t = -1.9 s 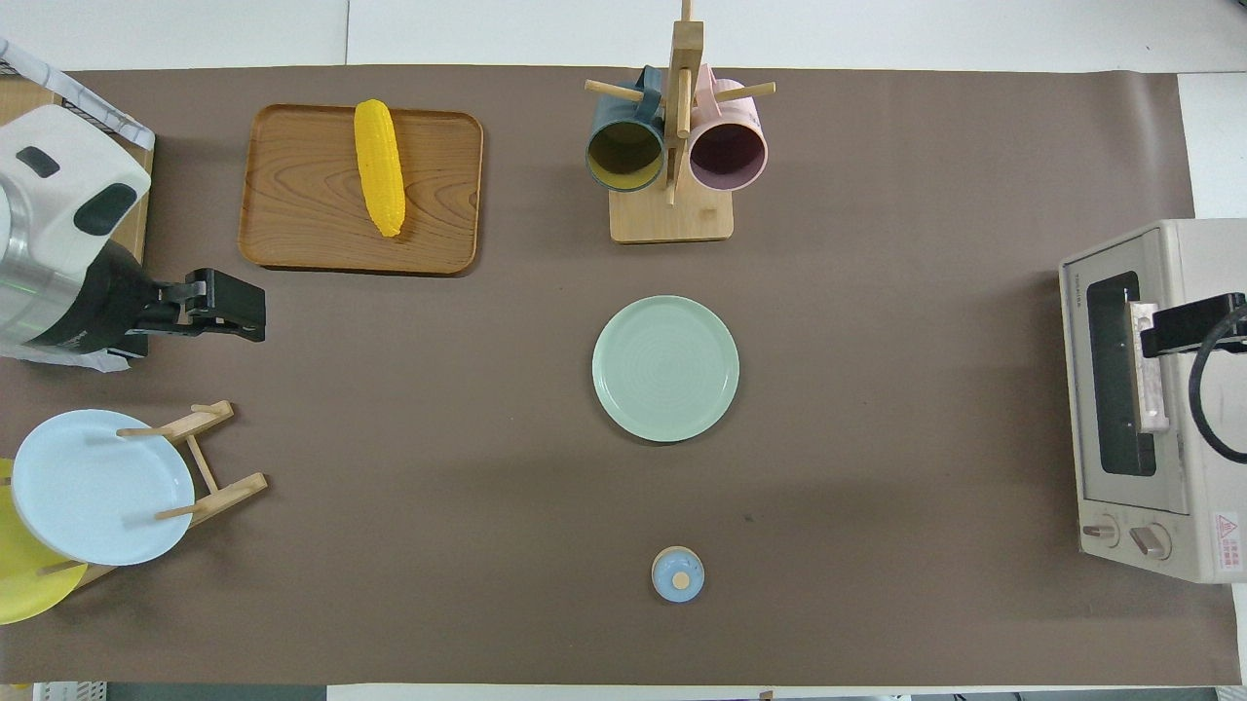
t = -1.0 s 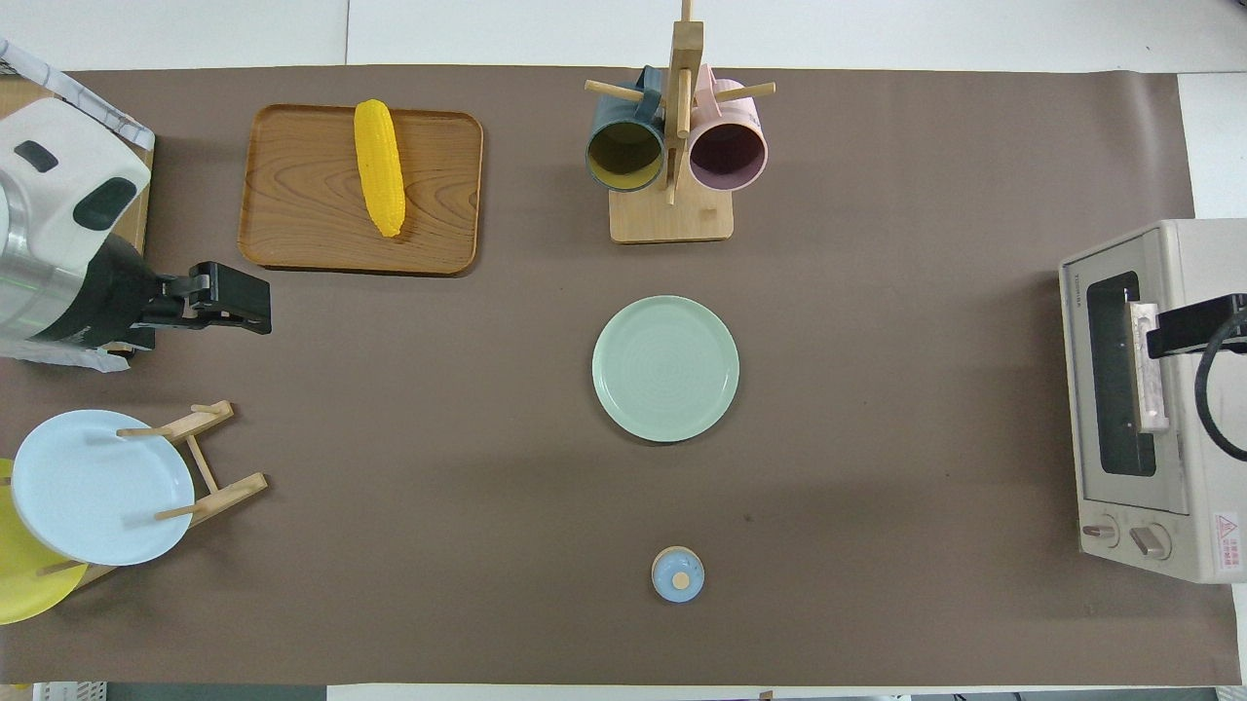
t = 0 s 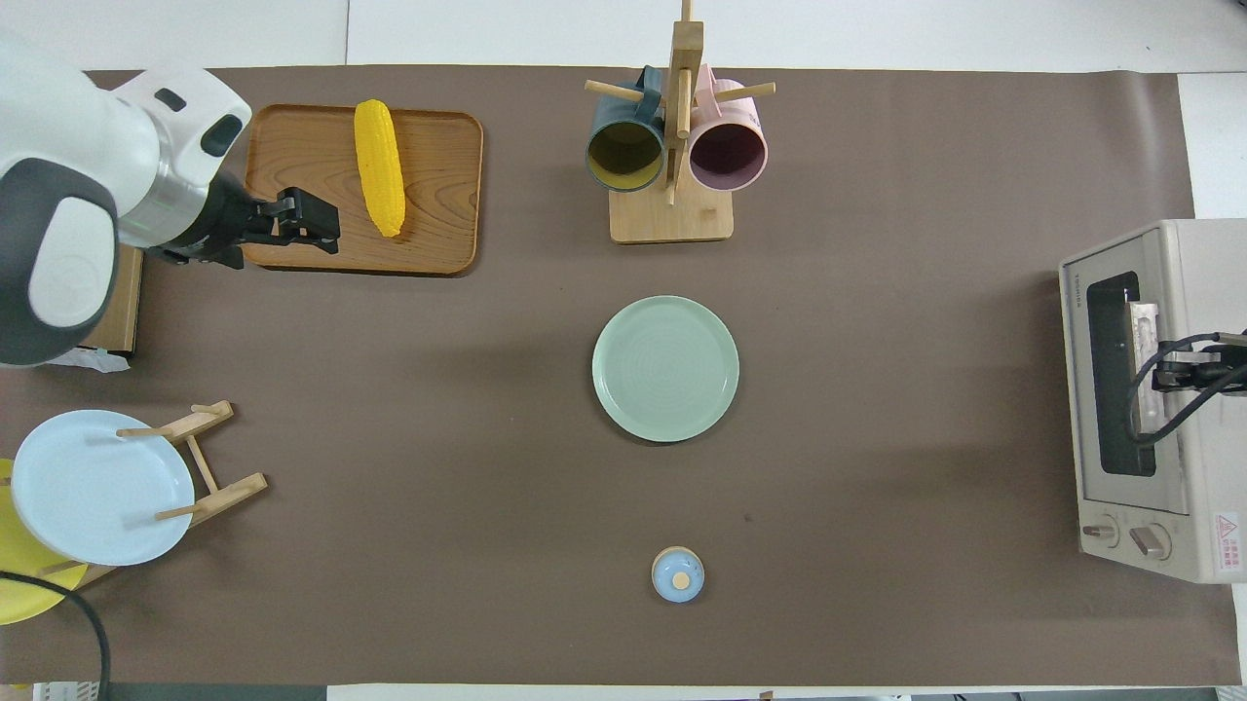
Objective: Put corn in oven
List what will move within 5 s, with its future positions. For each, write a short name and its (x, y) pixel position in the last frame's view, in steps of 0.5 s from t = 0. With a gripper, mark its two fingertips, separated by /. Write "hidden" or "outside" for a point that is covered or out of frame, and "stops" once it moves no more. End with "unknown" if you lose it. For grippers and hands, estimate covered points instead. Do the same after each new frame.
yellow corn cob: (380, 167) (380, 167) (380, 167) (380, 167) (379, 164) (377, 151) (445, 224) (592, 371) (655, 401) (671, 383) (666, 372)
toaster oven door: (1124, 370) (1124, 370) (1124, 370) (1121, 370) (1097, 373) (1052, 376) (1026, 378) (1015, 380) stops
robot's left gripper: (324, 235)/(236, 251) (395, 162)/(325, 174) (398, 150)/(332, 161) (405, 154)/(341, 165) (403, 156)/(353, 164) (397, 138)/(361, 145) (442, 200)/(399, 211) (627, 351)/(583, 360) (682, 372)/(643, 379) (686, 354)/(647, 362) (687, 337)/(631, 350)
robot's right gripper: (1161, 378)/(1160, 378) (1152, 386)/(1151, 386) (1158, 383)/(1157, 383) (1150, 385)/(1149, 385) (1052, 361)/(1051, 361) (986, 354)/(985, 354) (953, 351)/(952, 351) (931, 353)/(930, 353) (844, 318)/(843, 318) (858, 318)/(838, 314) (861, 318)/(836, 314)

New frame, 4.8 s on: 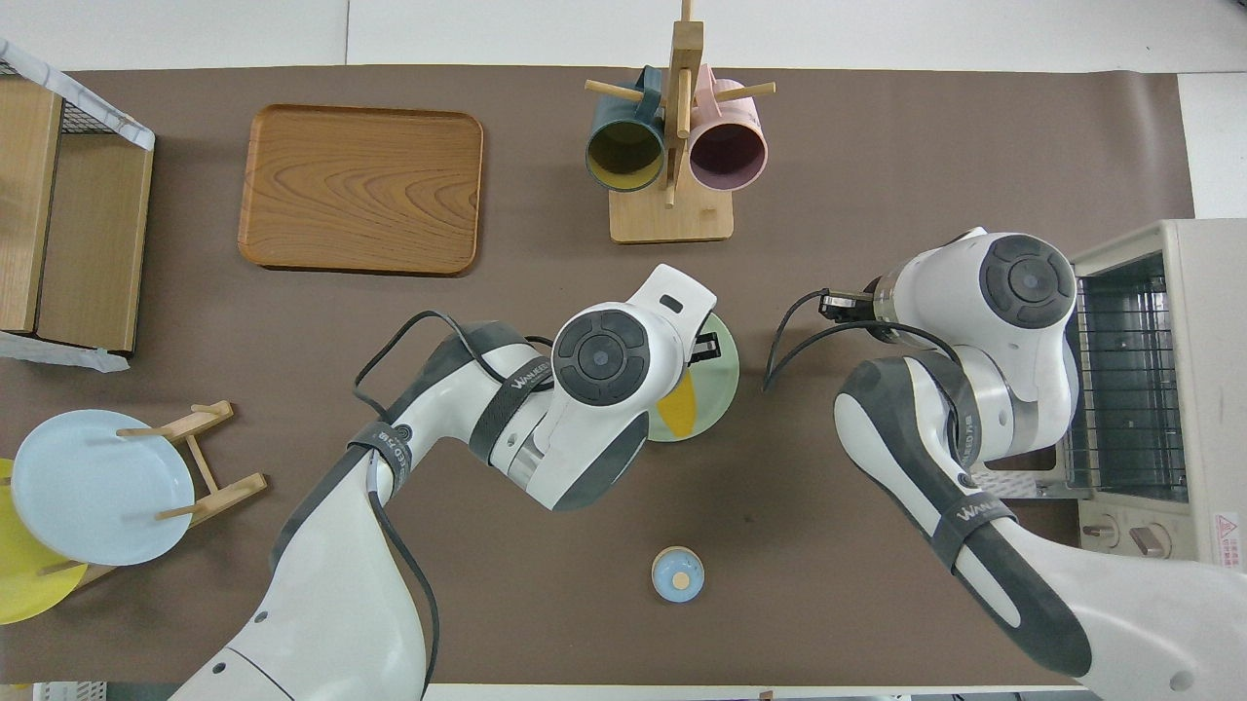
yellow corn cob: (666, 372) (666, 372) (666, 372) hidden hidden hidden hidden (879, 338) (1074, 350) (1153, 365) (1159, 366)
light green plate: (666, 368) (666, 368) (666, 368) (666, 368) (666, 368) (673, 368) (733, 351) (848, 340) (1049, 349) (1134, 363) (1142, 366)
robot's left gripper: (686, 344)/(647, 353) (650, 303)/(580, 324) (497, 259)/(417, 286) (316, 272)/(221, 295) (270, 338)/(165, 348) (245, 315)/(133, 322) (249, 325)/(140, 326) (242, 325)/(133, 325) (246, 317)/(137, 317) stops
robot's right gripper: (859, 318)/(838, 314) (873, 323)/(825, 314) (823, 318)/(751, 310) (652, 343)/(579, 332) (626, 365)/(562, 354) (616, 376)/(595, 373) (658, 353)/(656, 353) (866, 313)/(864, 313) (1013, 336)/(1011, 336) (1023, 359)/(1020, 359) (1043, 361)/(1026, 361)

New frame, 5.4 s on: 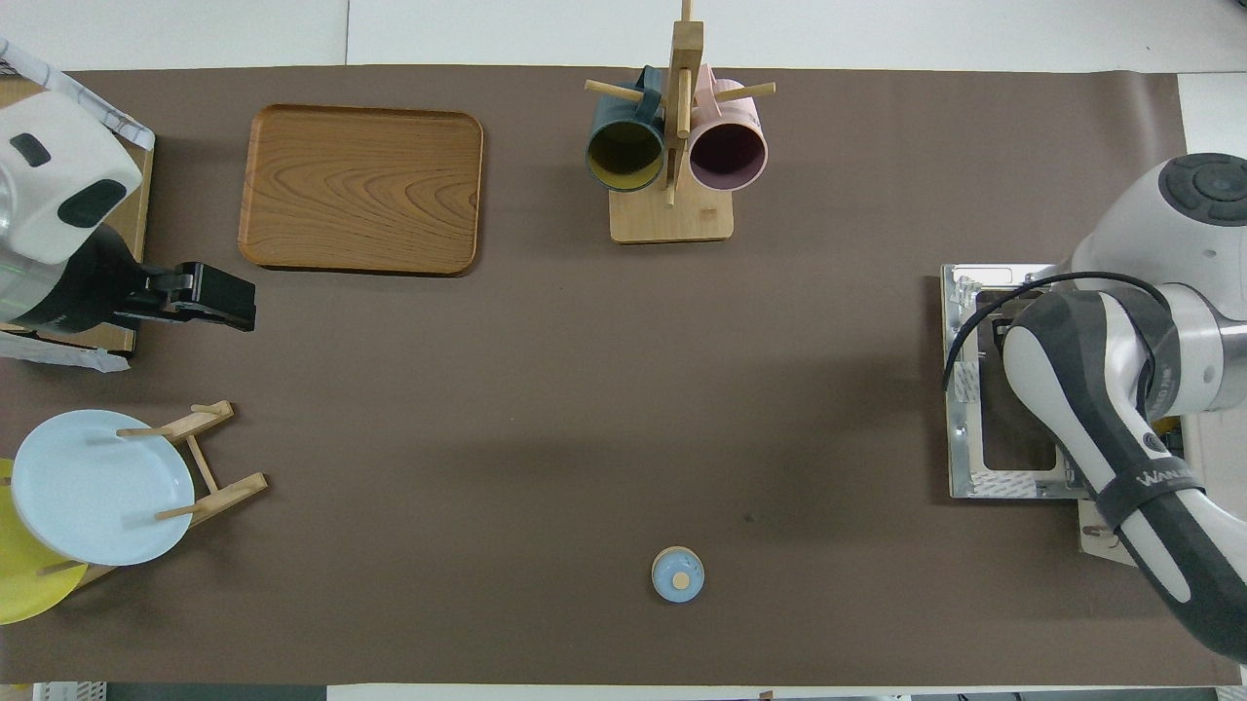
light green plate: (1142, 366) (1142, 366) (1142, 366) (1142, 366) (1142, 366) (1143, 367) (1148, 368) hidden hidden (1177, 368) (1177, 368)
toaster oven door: (1011, 382) (1011, 382) (1011, 382) (1011, 382) (1011, 382) (1016, 380) (1045, 377) (1100, 373) (1120, 371) stops
robot's right gripper: (1041, 351)/(998, 352) (932, 339)/(926, 339) (934, 362)/(928, 362) (933, 371)/(926, 370) (935, 373)/(925, 373) (938, 381)/(938, 381) (1039, 356)/(1038, 356) (1107, 360)/(1107, 360) (1162, 369)/(1157, 369) (1156, 346)/(1078, 351) (1153, 343)/(1056, 349)

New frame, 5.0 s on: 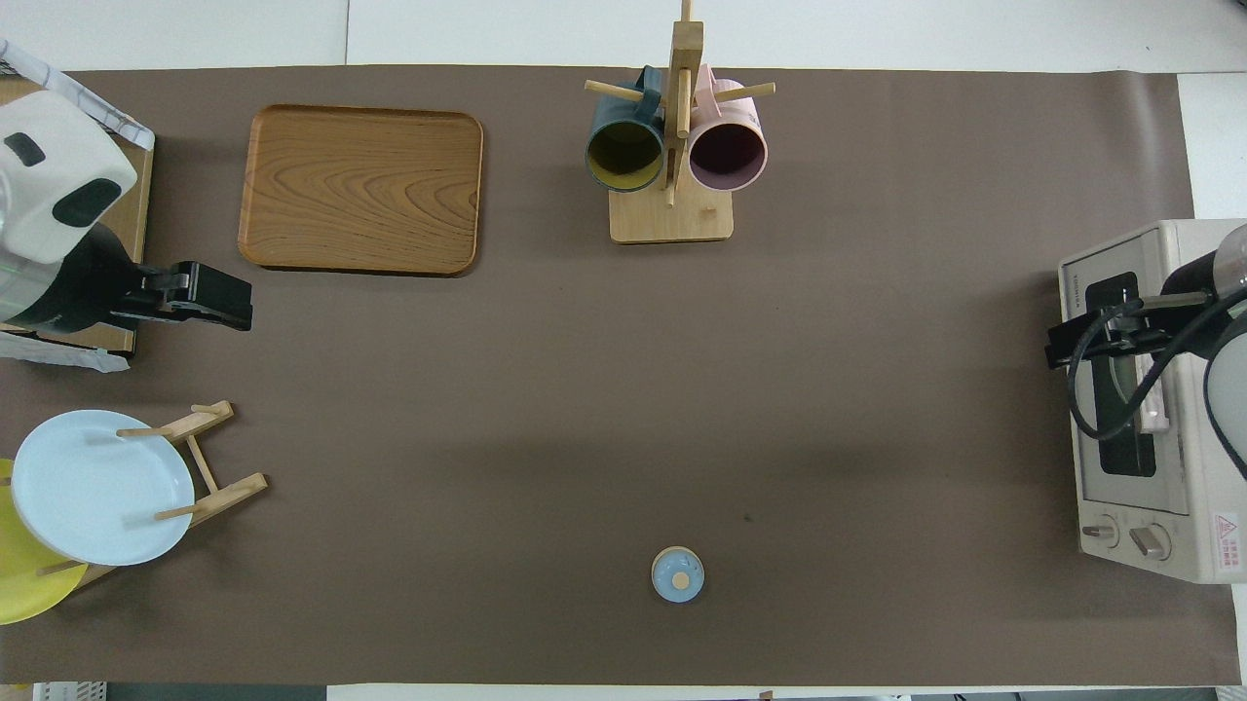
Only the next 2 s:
robot's right gripper: (1153, 344)/(1056, 349) (1136, 329)/(1034, 332) (1151, 315)/(1047, 315) (1147, 306)/(1043, 307) (1149, 305)/(1045, 306)

